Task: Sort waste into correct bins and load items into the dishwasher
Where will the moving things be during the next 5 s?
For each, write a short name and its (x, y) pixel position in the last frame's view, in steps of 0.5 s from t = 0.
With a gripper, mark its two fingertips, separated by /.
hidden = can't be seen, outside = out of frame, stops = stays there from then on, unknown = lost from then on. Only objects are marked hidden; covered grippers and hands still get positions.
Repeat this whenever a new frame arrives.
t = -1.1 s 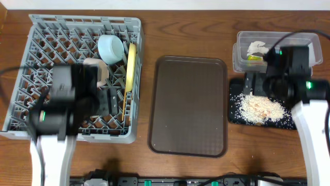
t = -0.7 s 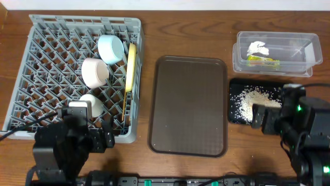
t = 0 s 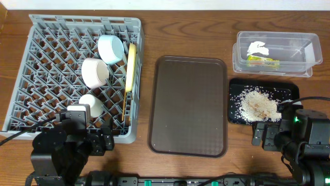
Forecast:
robot's left gripper: (81, 117)/(111, 118) (81, 117)/(112, 118) (81, 117)/(112, 119) (81, 117)/(112, 118) (81, 117)/(112, 118) (82, 118)/(112, 120) (89, 114)/(116, 115) (93, 102)/(119, 103) (94, 105)/(119, 106) stops
robot's right gripper: (254, 124)/(285, 127) (254, 106)/(284, 108) (246, 102)/(274, 102) (242, 106)/(269, 106) stops

